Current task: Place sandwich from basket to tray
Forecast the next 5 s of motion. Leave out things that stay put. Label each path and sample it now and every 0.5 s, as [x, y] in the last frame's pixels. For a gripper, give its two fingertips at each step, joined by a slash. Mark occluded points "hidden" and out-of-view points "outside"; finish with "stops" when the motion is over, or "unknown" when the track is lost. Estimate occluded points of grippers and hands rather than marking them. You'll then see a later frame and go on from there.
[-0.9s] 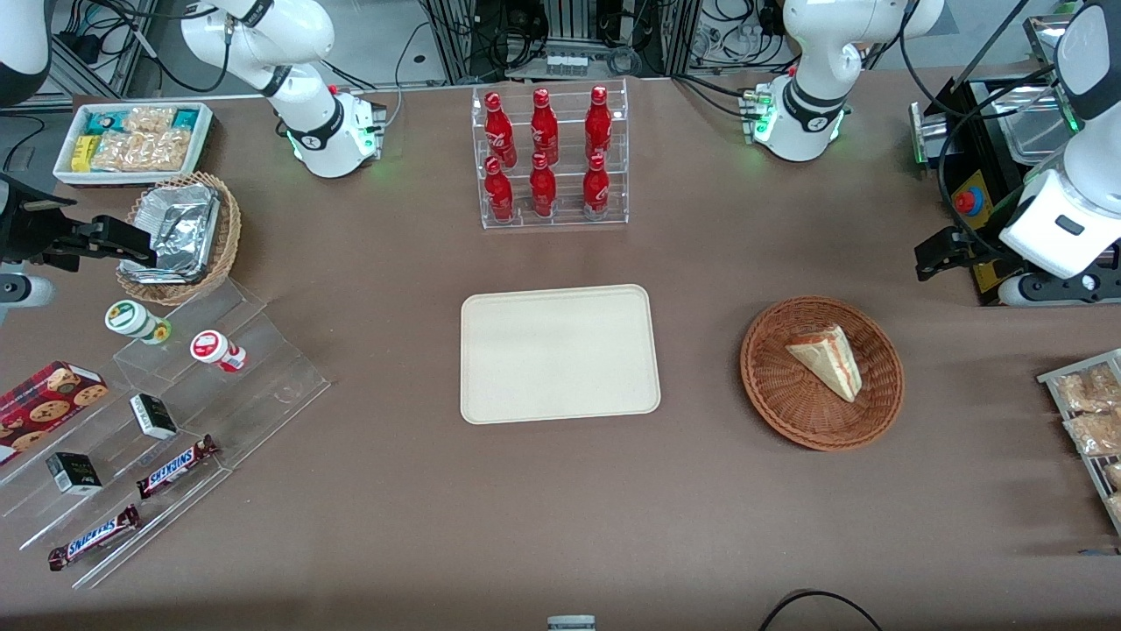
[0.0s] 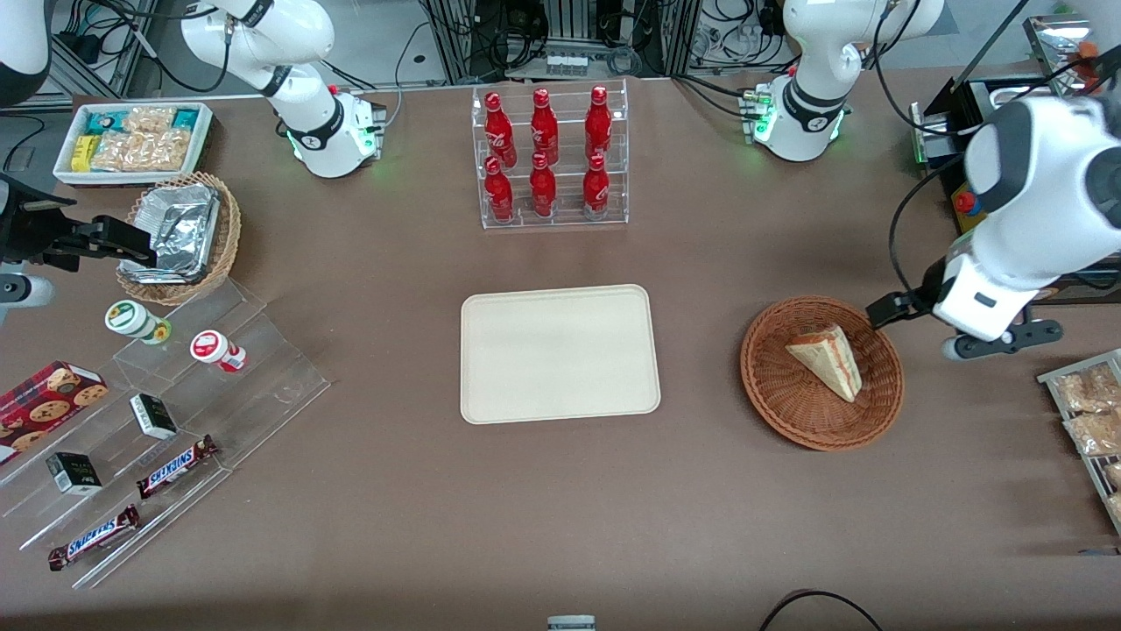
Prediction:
triangular sandwich: [827, 359] [827, 359] [827, 359] [827, 359] [827, 359] [832, 371] [767, 373] [701, 375] [635, 376] [590, 344] [575, 336]
gripper: [875, 325]/[931, 312] [847, 343]/[886, 315] [829, 346]/[864, 320] [818, 353]/[853, 327] [820, 353]/[841, 337] [828, 359]/[838, 352] [808, 356]/[816, 352] [693, 366]/[701, 364] [625, 342]/[633, 340] [579, 314]/[587, 314] [559, 307]/[566, 306]

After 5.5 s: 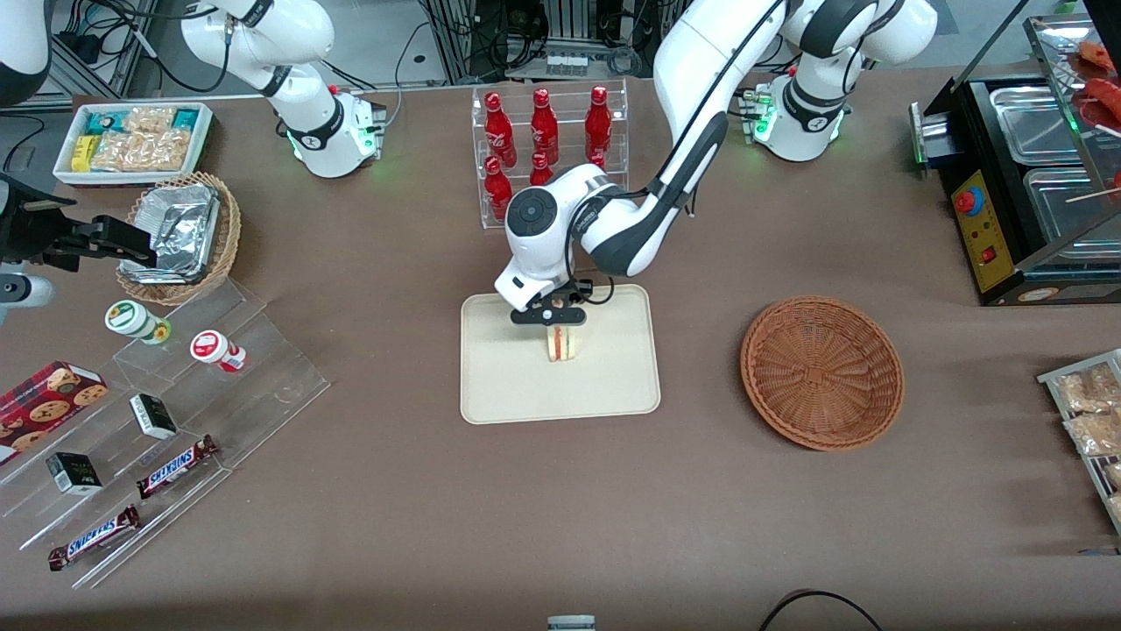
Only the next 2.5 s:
gripper: [551, 308]/[569, 307] [545, 323]/[592, 319] [583, 327]/[637, 315] [706, 288]/[767, 269] [817, 259]/[884, 243] [908, 221]/[979, 214]

